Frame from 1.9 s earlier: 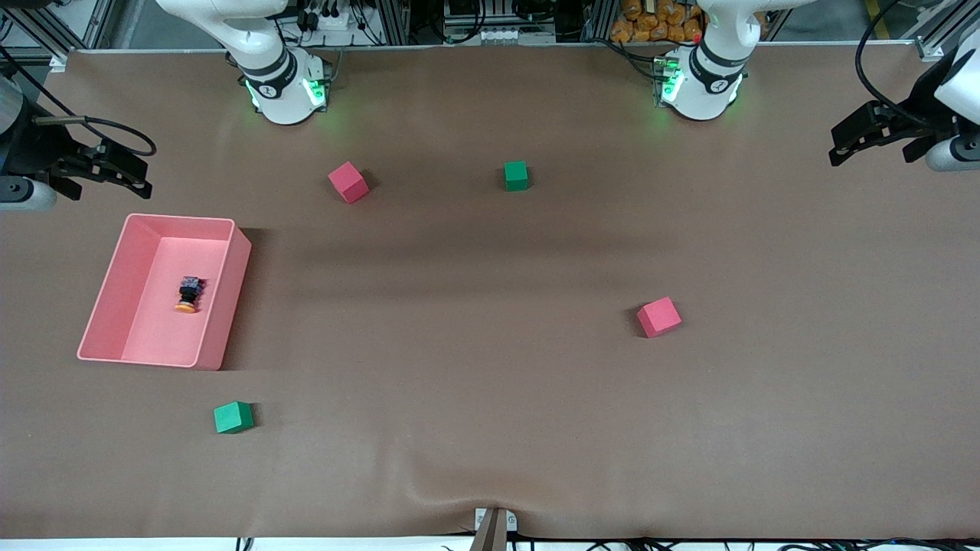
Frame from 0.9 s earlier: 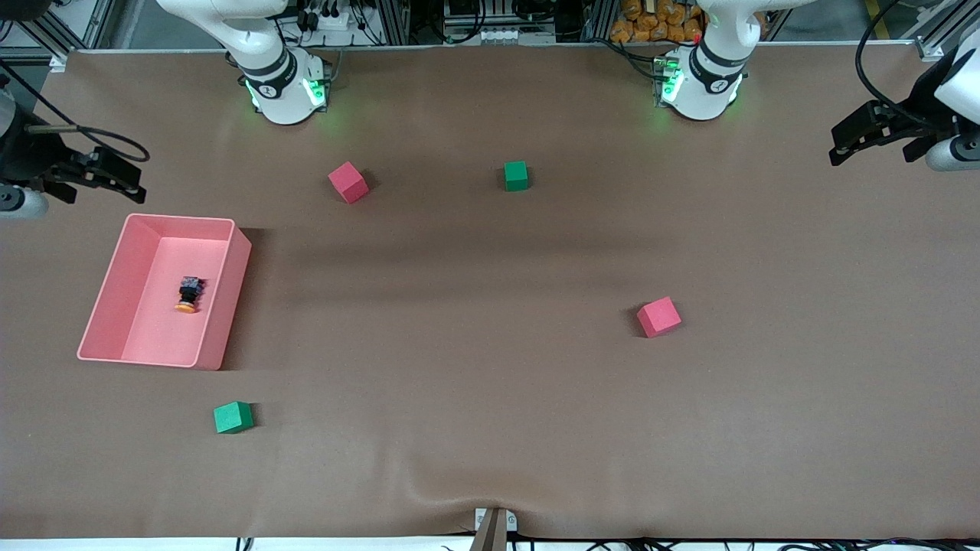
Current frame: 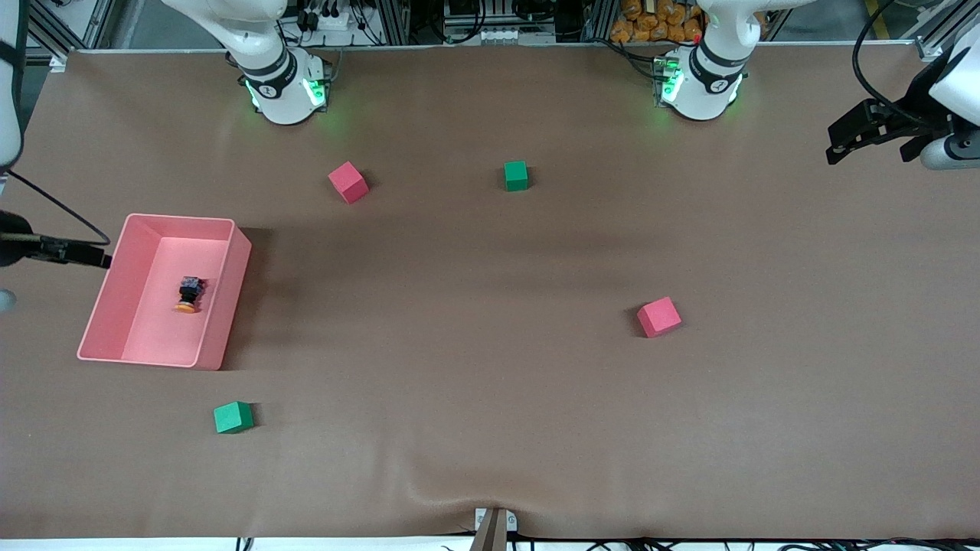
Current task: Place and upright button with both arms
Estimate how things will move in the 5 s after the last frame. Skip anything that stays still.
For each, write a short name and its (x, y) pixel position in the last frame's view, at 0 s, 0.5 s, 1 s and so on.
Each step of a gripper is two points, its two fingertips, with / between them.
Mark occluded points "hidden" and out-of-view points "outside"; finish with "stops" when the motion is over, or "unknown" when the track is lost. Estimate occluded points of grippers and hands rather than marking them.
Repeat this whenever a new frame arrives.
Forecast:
black push button with orange cap: (190, 294) (190, 294) (190, 294) (190, 294) (190, 294) (186, 292) (167, 296) (145, 300) (255, 309) (398, 316) (485, 303)
robot's left gripper: (832, 159)/(900, 156) (836, 159)/(904, 155) (835, 160)/(903, 156) (833, 162)/(901, 158) (833, 163)/(901, 159) (831, 163)/(899, 159) (827, 164)/(894, 161) (826, 164)/(893, 161) (825, 165)/(892, 162) (818, 173)/(884, 170) (810, 194)/(873, 191)
robot's right gripper: (55, 256)/(108, 263) (102, 284)/(147, 287) (130, 296)/(172, 296) (151, 295)/(190, 296) (167, 297)/(197, 298) (177, 299)/(191, 299) (165, 302)/(179, 302) (134, 308)/(150, 307) (253, 318)/(271, 317) (404, 329)/(421, 330) (483, 303)/(497, 303)

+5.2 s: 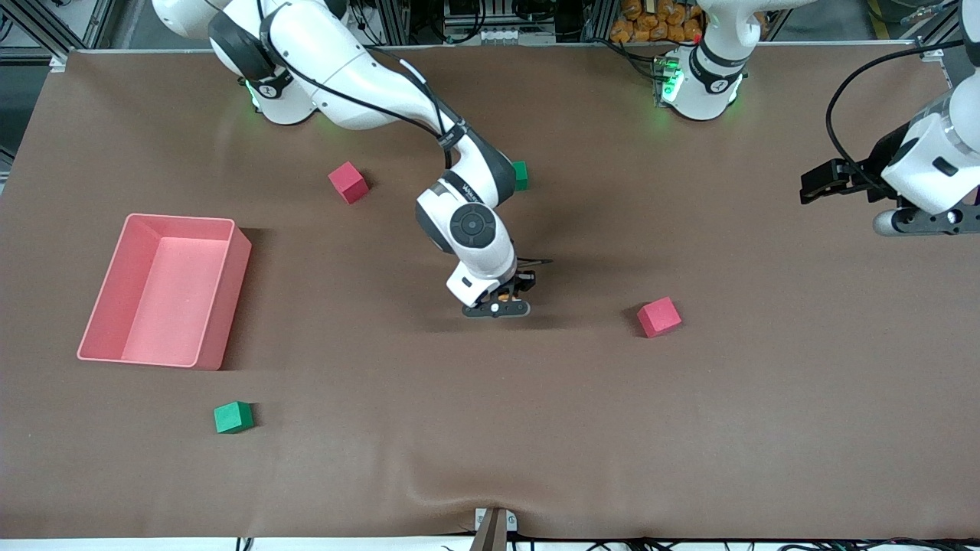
robot's left gripper: (805, 199)/(867, 196) (796, 207)/(856, 205) (759, 211)/(818, 213) (661, 228)/(714, 231) (575, 261)/(621, 263) (522, 268)/(565, 268) (500, 279)/(538, 279) (501, 279)/(534, 279) (502, 280)/(532, 279) (503, 281)/(529, 280) (506, 281)/(523, 280)
robot's right gripper: (501, 293)/(515, 292) (496, 296)/(531, 294) (413, 339)/(457, 346) (216, 343)/(262, 356) (107, 260)/(163, 272) (75, 203)/(132, 211) (77, 209)/(137, 214) (61, 212)/(124, 218) (62, 211)/(125, 217) stops

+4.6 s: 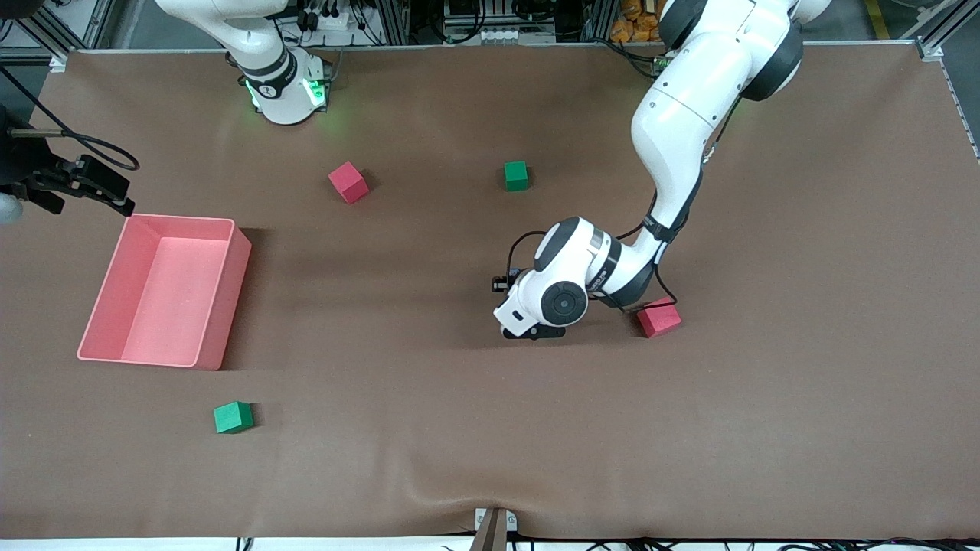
black push button with orange cap: (514, 286) hidden hidden hidden (452, 308) (449, 309) (449, 309) (450, 309) (455, 314) (460, 320) (463, 321)
robot's left gripper: (503, 281)/(528, 280) (506, 281)/(523, 280) (503, 283)/(520, 283) (470, 293)/(488, 293) (446, 296)/(465, 296) (435, 302)/(456, 300) (433, 303)/(452, 301) (441, 310)/(460, 308) (445, 316)/(464, 314) (453, 323)/(471, 323) (457, 324)/(475, 324)

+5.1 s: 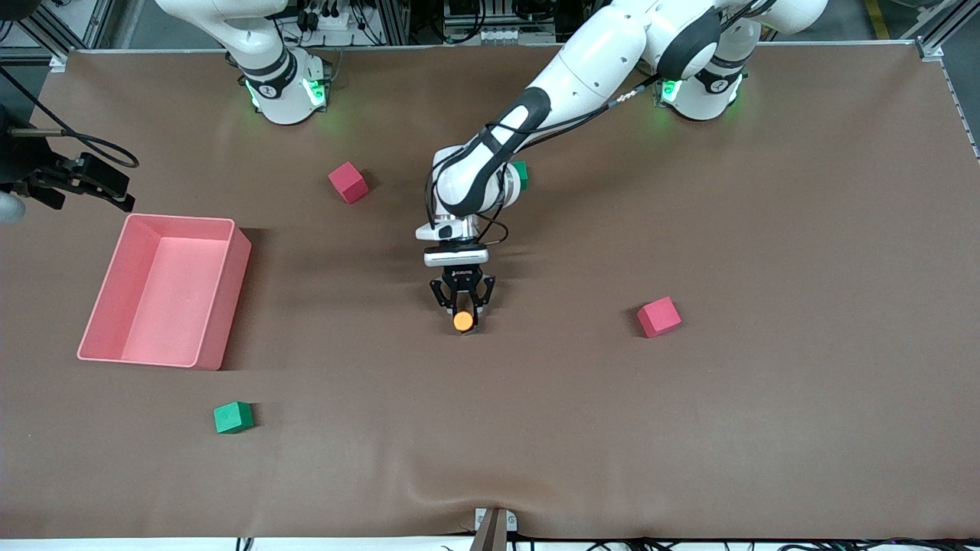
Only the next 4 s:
robot's left gripper: (457, 324)/(475, 323) (439, 313)/(478, 310) (411, 274)/(450, 265) (414, 240)/(462, 228) (567, 238)/(624, 225) (708, 213)/(773, 204) (785, 201)/(849, 196) (818, 189)/(884, 185) (821, 185)/(889, 182)

